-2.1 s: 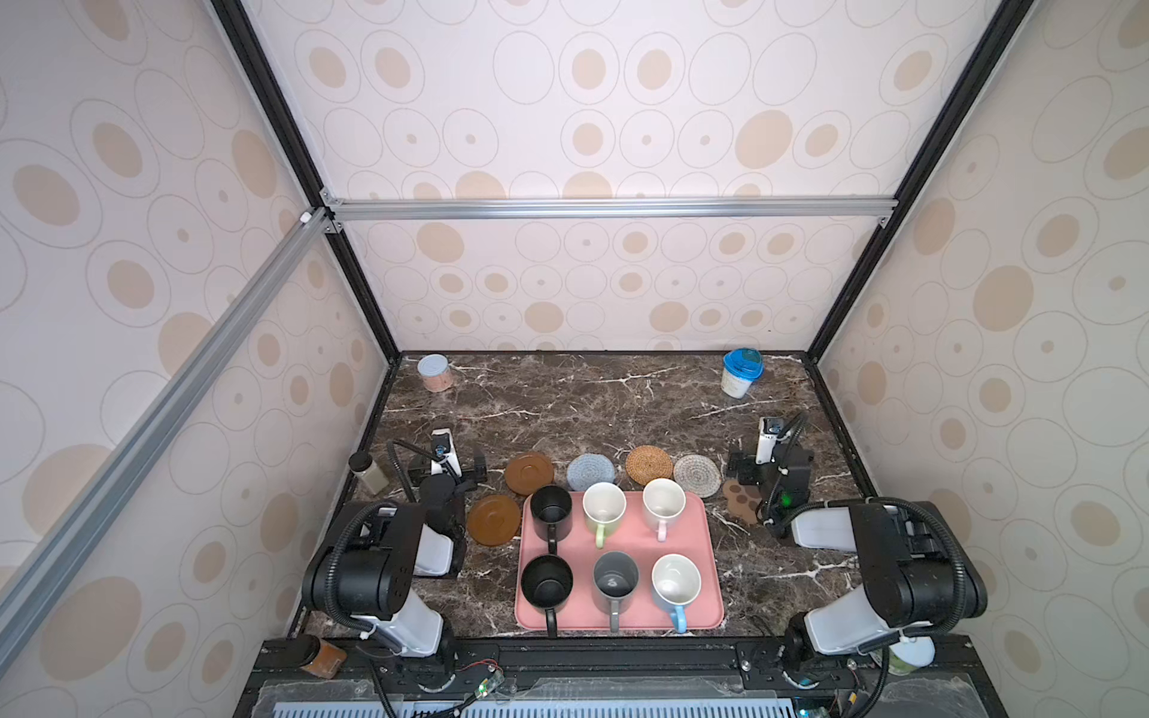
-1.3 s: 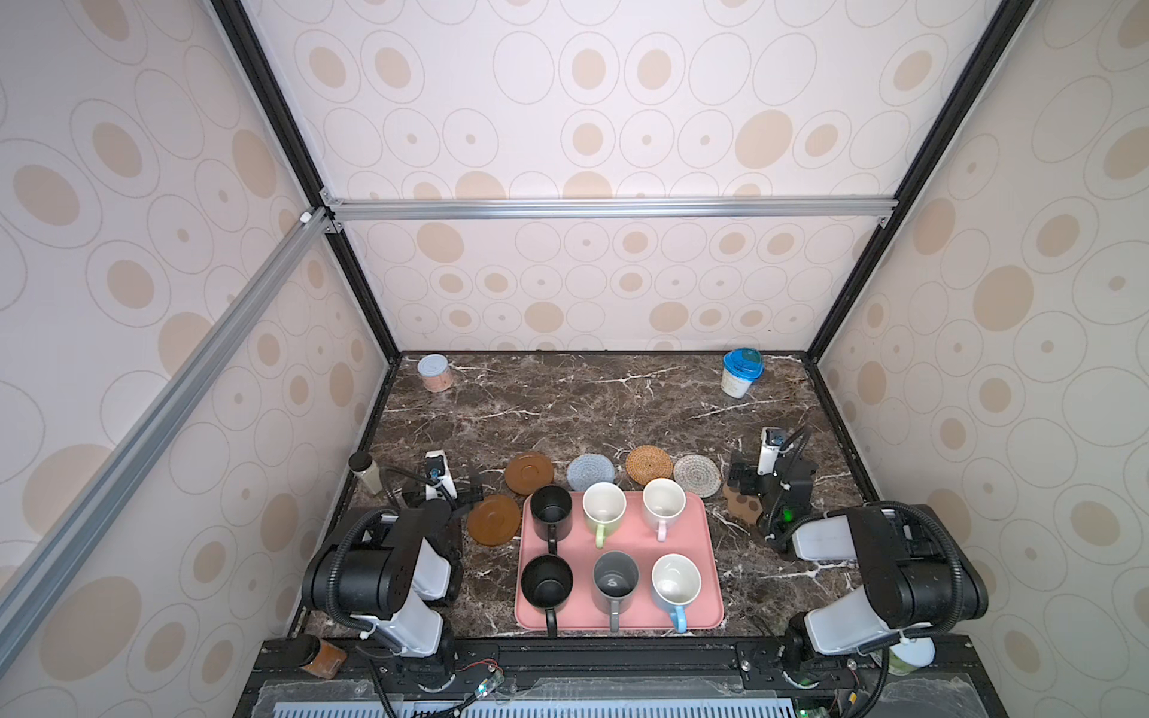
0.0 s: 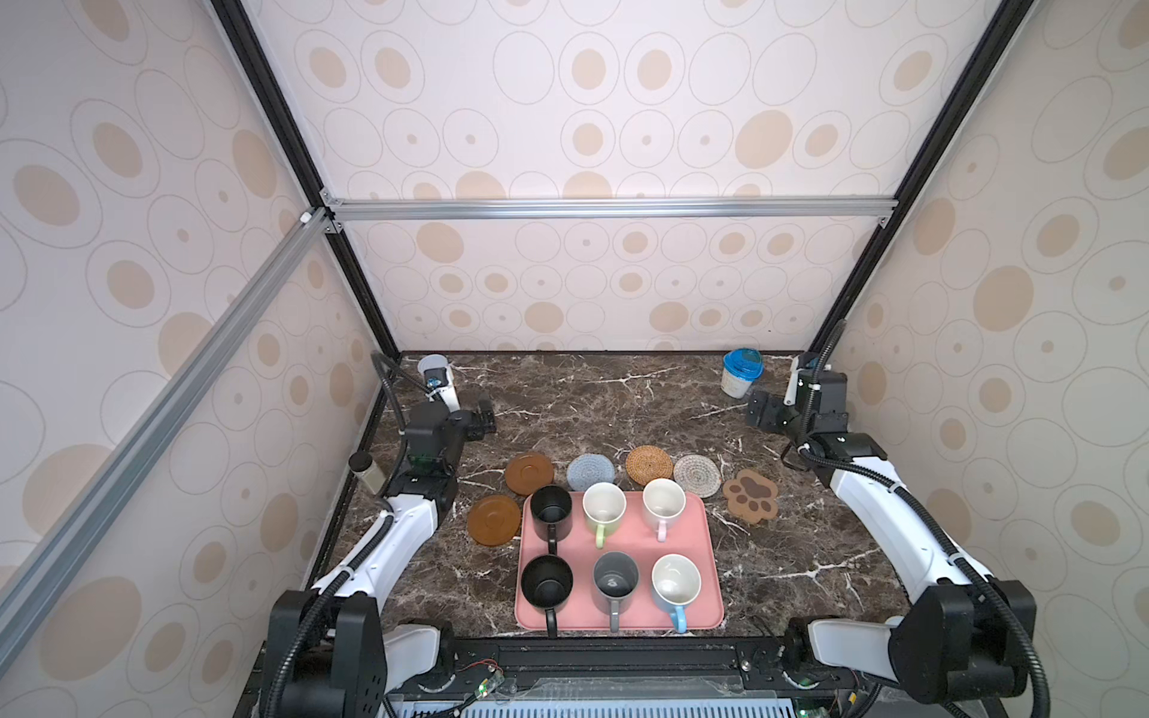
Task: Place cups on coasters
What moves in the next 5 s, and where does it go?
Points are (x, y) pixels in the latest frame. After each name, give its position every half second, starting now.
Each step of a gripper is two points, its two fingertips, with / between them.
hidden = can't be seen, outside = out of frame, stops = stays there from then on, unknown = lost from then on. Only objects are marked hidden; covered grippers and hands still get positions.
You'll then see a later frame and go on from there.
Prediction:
brown wooden coaster: (528, 472) (528, 472) (528, 472) (530, 473) (533, 456) (537, 433) stops
left gripper: (425, 407)/(488, 406) (469, 436)/(524, 440) (499, 452)/(546, 461) (515, 447)/(559, 457) (522, 427)/(569, 437) (525, 406)/(572, 414) (519, 408)/(566, 416) (517, 411)/(563, 419) (514, 405)/(562, 413) (512, 398)/(562, 405) (522, 407)/(570, 415)
right gripper: (750, 402)/(808, 406) (731, 440)/(781, 434) (722, 447)/(770, 440) stops

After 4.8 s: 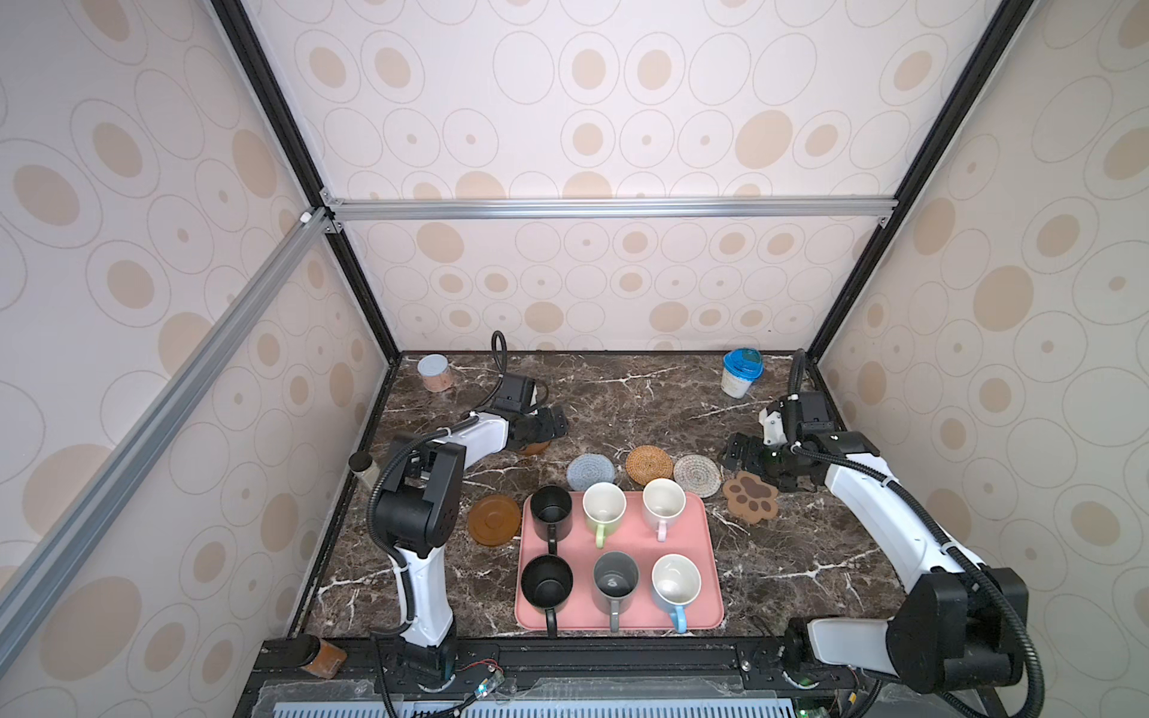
brown wooden coaster: (528, 436) (535, 427) (551, 415) (552, 414) (553, 413) hidden hidden hidden hidden (553, 413) (553, 413)
blue-gray coaster: (591, 472) (591, 472) (591, 472) (591, 472) (591, 472) (591, 472) (591, 472) (603, 452) (613, 432) (614, 418) (611, 414)
left gripper: (519, 411)/(567, 420) (528, 400)/(574, 407) (542, 390)/(587, 397) (538, 377)/(584, 384) (543, 380)/(588, 389) (574, 411)/(614, 425) (576, 433)/(612, 451) (588, 419)/(626, 434) (596, 405)/(637, 416) (599, 393)/(641, 402) (597, 390)/(639, 399)

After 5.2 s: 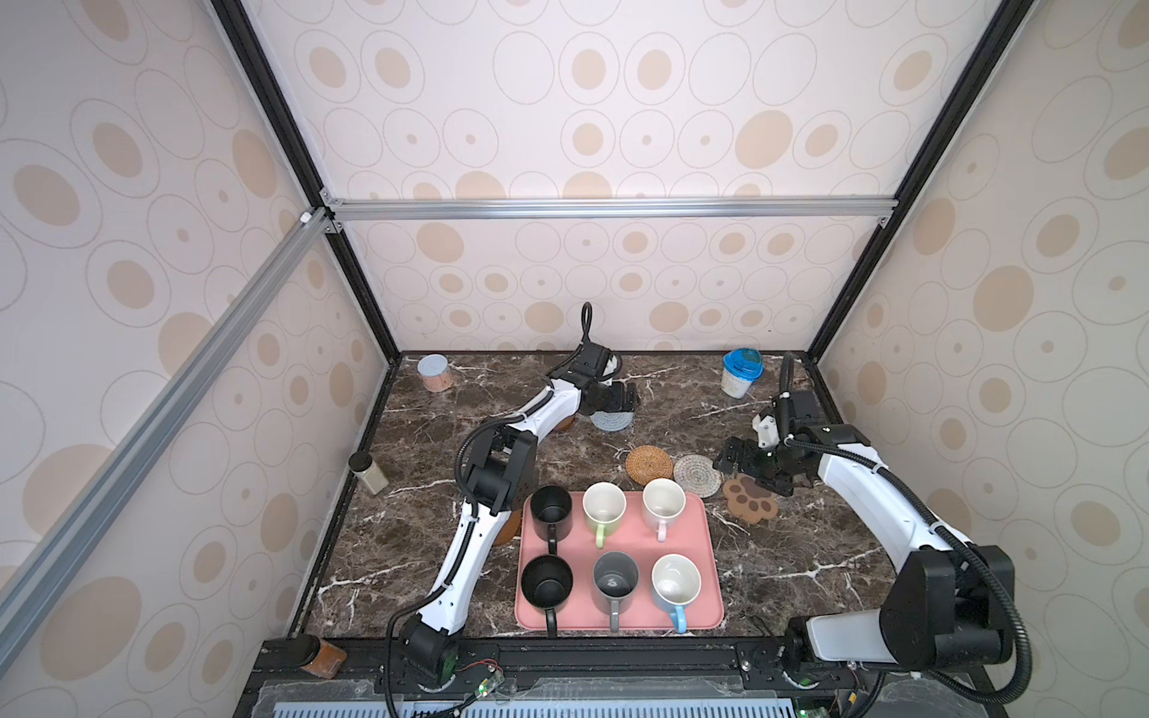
tan wicker coaster: (648, 465) (648, 465) (648, 465) (648, 465) (648, 465) (652, 454) (663, 434) (673, 424) (671, 422) stops
left gripper: (596, 390)/(639, 398) (591, 375)/(636, 384) (555, 364)/(605, 372) (517, 380)/(568, 387) (508, 382)/(560, 389) (509, 393)/(559, 400) (514, 405)/(564, 413) (515, 409)/(566, 416) stops
right gripper: (716, 461)/(763, 451) (716, 445)/(763, 434) (688, 427)/(729, 413) (637, 435)/(674, 418) (619, 452)/(656, 434) (625, 438)/(665, 424) (636, 413)/(677, 403) (646, 400)/(686, 393) (641, 397)/(680, 390) stops

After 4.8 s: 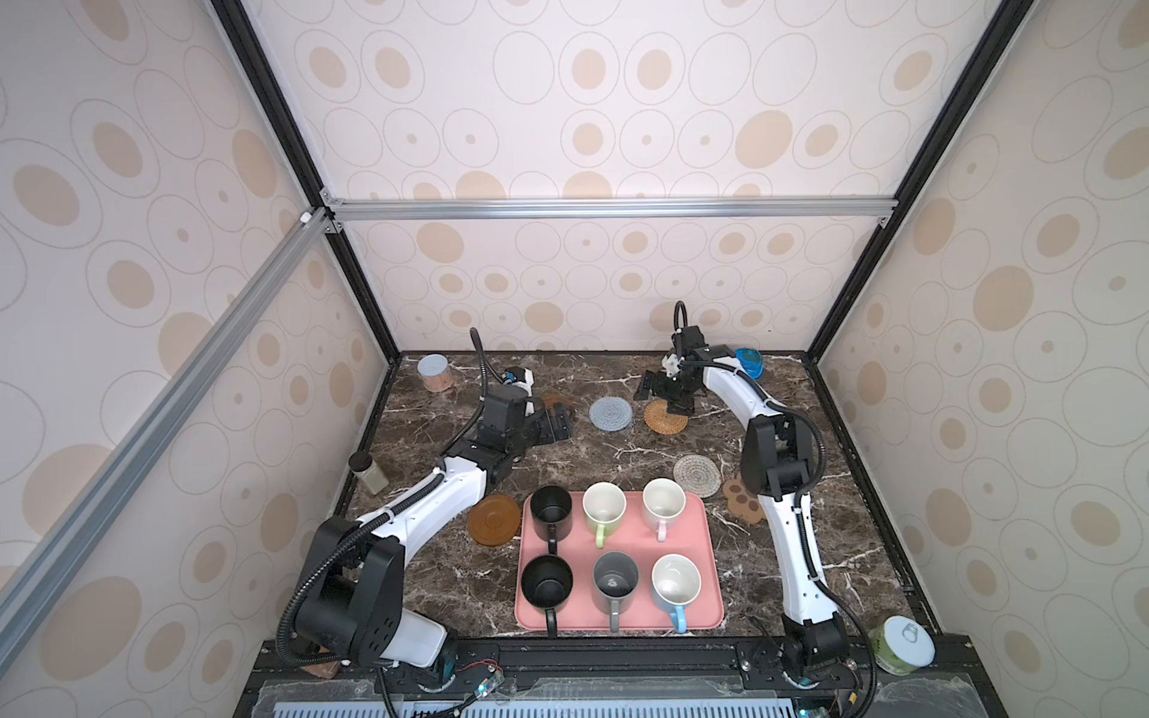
brown wooden coaster: (494, 521) (494, 521) (494, 521) (494, 521) (494, 521) (494, 521) (494, 521) (494, 521) (494, 521) (494, 521) (499, 497)
left gripper: (522, 411)/(571, 420) (522, 411)/(572, 420) (522, 411)/(573, 420) (522, 411)/(573, 420) (519, 414)/(569, 423) (518, 416)/(566, 425) (518, 421)/(566, 430) (486, 446)/(536, 454) (475, 470)/(523, 477) (479, 477)/(525, 484) (484, 455)/(531, 461)
right gripper: (636, 393)/(675, 386) (634, 394)/(674, 387) (636, 395)/(675, 388) (641, 397)/(680, 390) (641, 396)/(680, 389) (641, 395)/(680, 388) (642, 373)/(684, 365) (650, 384)/(692, 372) (659, 404)/(701, 389) (668, 412)/(709, 395) (676, 413)/(717, 397)

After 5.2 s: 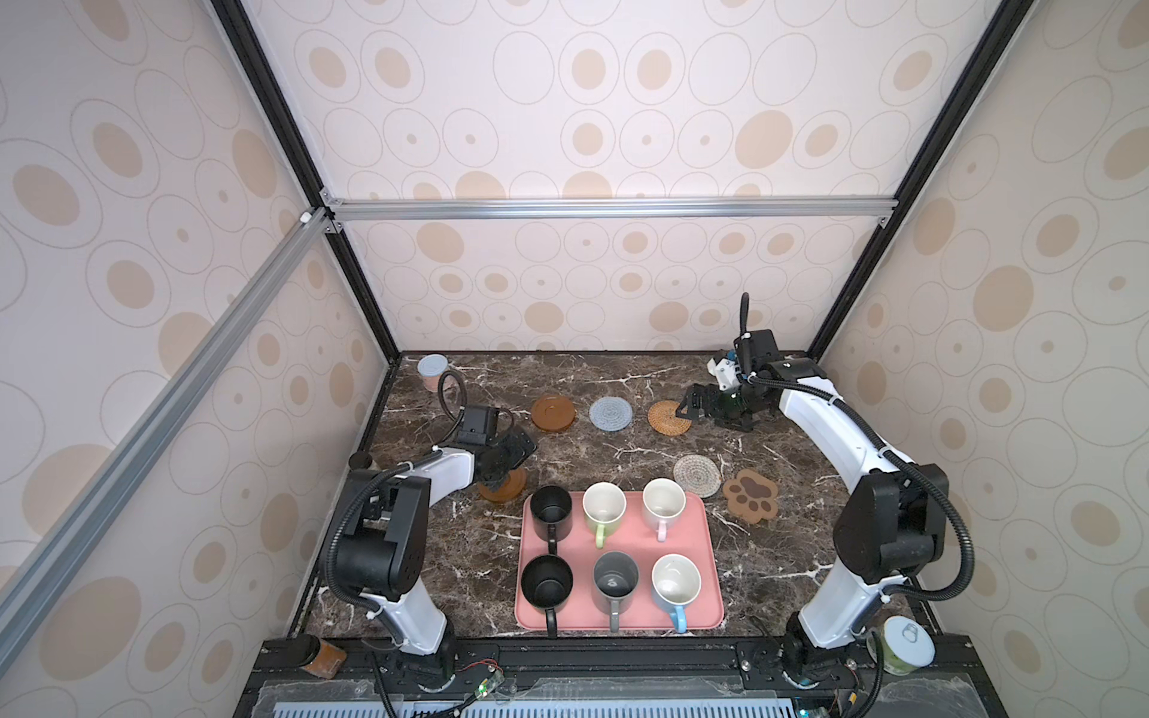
brown wooden coaster: (503, 481) (510, 465) (537, 460) (553, 463) stops
left gripper: (486, 440)/(535, 445) (504, 429)/(550, 437) (536, 428)/(577, 441) (546, 431)/(587, 445) (548, 431)/(589, 445) (550, 430)/(591, 445) (551, 429)/(592, 444) (548, 418)/(592, 432) (543, 416)/(589, 428) stops
right gripper: (679, 413)/(720, 397) (681, 417)/(724, 401) (682, 418)/(725, 402) (682, 418)/(725, 402) (683, 418)/(726, 402) (686, 419)/(729, 403) (689, 420)/(732, 404) (683, 434)/(723, 419) (676, 452)/(712, 437) (669, 455)/(704, 439) (661, 449)/(695, 433)

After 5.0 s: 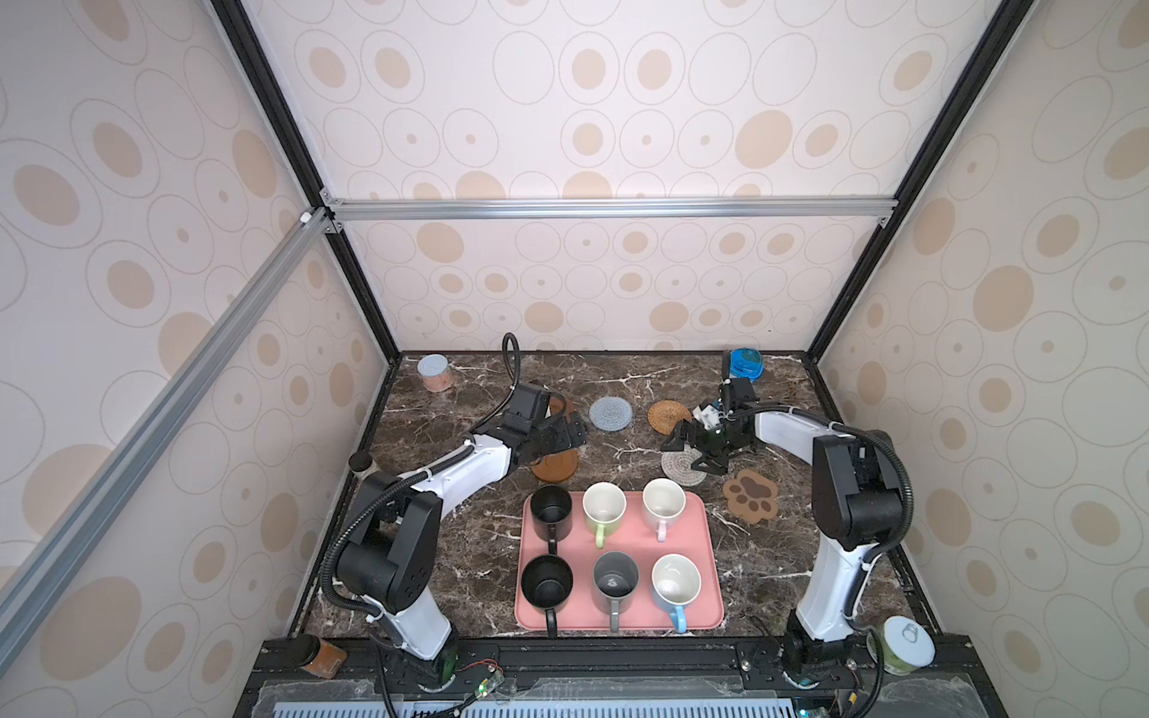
off-white woven coaster: (684, 465) (654, 462) (633, 461) (623, 460) stops
left gripper: (539, 420)/(583, 434) (537, 422)/(582, 434) (536, 425)/(581, 438) (535, 428)/(578, 443) (535, 430)/(578, 443) (535, 431)/(578, 443) (535, 431)/(578, 443) (535, 431)/(578, 443) (538, 429)/(582, 442) (558, 423)/(599, 438) (589, 418)/(627, 434)
right gripper: (661, 449)/(695, 433) (632, 447)/(665, 430) (612, 445)/(644, 427) (603, 444)/(634, 426) (599, 443)/(629, 425) (596, 443)/(627, 425) (594, 443)/(625, 426) (596, 445)/(627, 427) (608, 429)/(642, 411) (655, 434)/(692, 417) (718, 454)/(759, 440)

